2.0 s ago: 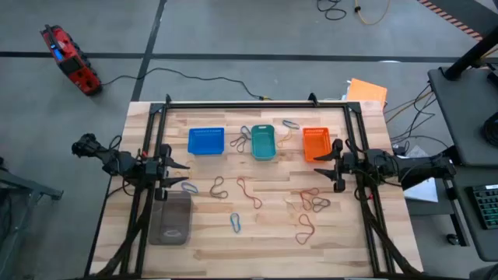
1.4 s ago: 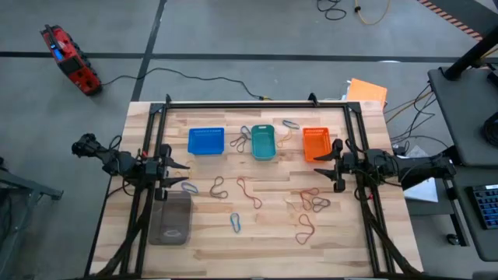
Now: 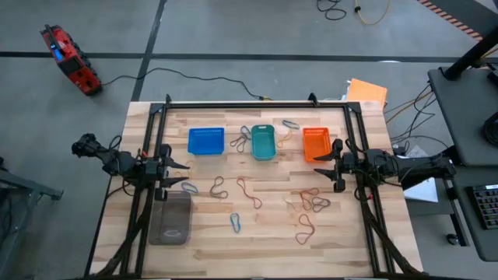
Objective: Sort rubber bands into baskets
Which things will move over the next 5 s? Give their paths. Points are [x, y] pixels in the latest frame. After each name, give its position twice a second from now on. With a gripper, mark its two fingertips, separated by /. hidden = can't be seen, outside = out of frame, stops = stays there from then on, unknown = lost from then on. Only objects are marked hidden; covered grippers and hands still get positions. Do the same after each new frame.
robot's left gripper: [190, 170]/[189, 178] [190, 170]/[189, 178] [190, 170]/[189, 178] [190, 170]/[189, 178] [190, 170]/[189, 178] [181, 161]/[179, 168] [178, 157]/[175, 165] [181, 156]/[179, 162] [196, 163]/[196, 169] [200, 172]/[201, 178] [208, 175]/[208, 182]
robot's right gripper: [313, 171]/[312, 162] [313, 171]/[312, 162] [313, 171]/[312, 162] [313, 171]/[312, 162] [313, 171]/[312, 162] [313, 171]/[312, 162] [314, 168]/[313, 160] [308, 166]/[308, 158] [297, 167]/[298, 159] [301, 179]/[303, 171] [300, 186]/[302, 178]

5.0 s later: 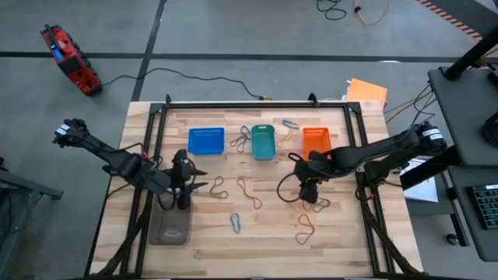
robot's left gripper: [208, 175]/[208, 182] [213, 181]/[213, 188] [212, 183]/[213, 190] [215, 178]/[216, 185] [218, 178]/[220, 185] [218, 178]/[220, 185] [220, 176]/[222, 184] [221, 175]/[223, 182] [221, 174]/[223, 182] stops
robot's right gripper: [300, 186]/[302, 178] [308, 204]/[310, 196] [307, 208]/[309, 201] [289, 197]/[291, 189] [287, 197]/[291, 190] [291, 207]/[296, 200] [290, 205]/[295, 199] [282, 205]/[285, 197] [283, 202]/[284, 198] [279, 199]/[279, 198] [274, 201]/[274, 201]

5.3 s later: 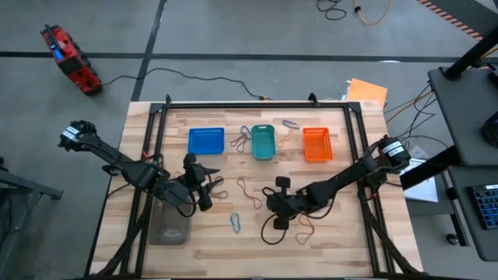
thin yellow rubber band: hidden [258, 198] [255, 178] [254, 166] [255, 159] [260, 147] [268, 146] [270, 145] [267, 145] [264, 142] hidden
robot's left gripper: [220, 171]/[223, 178] [216, 171]/[219, 178] [213, 169]/[215, 176] [213, 167]/[216, 174] [214, 163]/[217, 171] [215, 162]/[217, 169] [227, 175]/[225, 183] [226, 169]/[226, 177] [226, 168]/[226, 176] [217, 154]/[218, 162] [208, 141]/[210, 149]
robot's right gripper: [266, 203]/[266, 203] [254, 189]/[254, 189] [251, 161]/[251, 161] [252, 160]/[252, 160] [253, 153]/[253, 153] [258, 127]/[258, 127] [268, 130]/[268, 129] [270, 139]/[270, 138] [268, 139]/[268, 138] [264, 134]/[264, 134] [266, 134]/[266, 134]

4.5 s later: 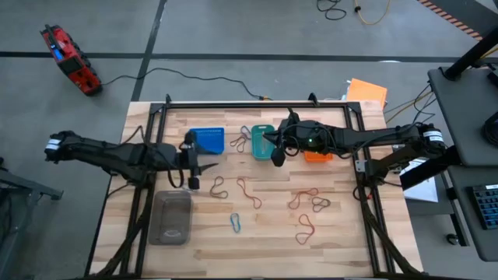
robot's left gripper: [217, 154]/[218, 162] [208, 141]/[210, 149] [209, 136]/[211, 143] [211, 136]/[213, 143] [215, 137]/[217, 144] [219, 142]/[220, 149] [219, 144]/[221, 151] [216, 166]/[217, 173] [216, 180]/[217, 186] stops
robot's right gripper: [264, 134]/[264, 134] [266, 134]/[266, 134] [263, 133]/[263, 133] [262, 136]/[262, 136] [261, 139]/[262, 139] [261, 139]/[261, 138] [259, 139]/[264, 135] [256, 151]/[259, 144] [258, 164]/[260, 156] [260, 160]/[262, 152] [259, 160]/[262, 152]

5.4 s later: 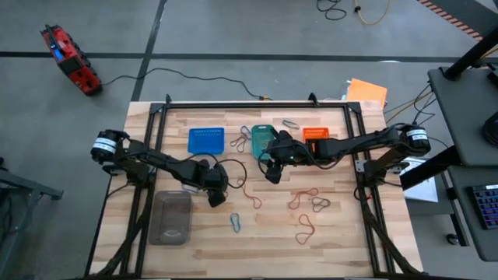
gray rubber band: [218, 188] [218, 188] [218, 189] [218, 190] [217, 191] [215, 193] [209, 198] [194, 208] hidden hidden hidden
robot's left gripper: [216, 182]/[219, 187] [213, 180]/[216, 186] [211, 180]/[214, 185] [213, 183]/[213, 183] [220, 187]/[220, 187] [221, 189]/[221, 189] [212, 193]/[212, 193] [183, 204]/[183, 204] [164, 213]/[164, 213] [167, 214]/[167, 214] [169, 214]/[169, 214]

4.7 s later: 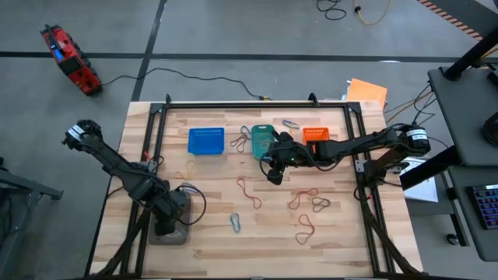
robot's left gripper: [169, 215]/[169, 215] [168, 212]/[168, 212] [169, 210]/[169, 210] [169, 210]/[169, 210] [170, 206]/[171, 211] [185, 205]/[186, 211] [195, 195]/[196, 201] [195, 195]/[196, 200] [197, 193]/[197, 199] [204, 188]/[203, 193] [207, 185]/[207, 189]
robot's right gripper: [262, 159]/[263, 156] [262, 159]/[262, 156] [262, 159]/[262, 156] [261, 159]/[263, 155] [261, 159]/[263, 155] [261, 159]/[263, 156] [261, 159]/[263, 156] [262, 159]/[263, 156] [262, 159]/[263, 157] [264, 157]/[265, 154] [270, 146]/[271, 144]

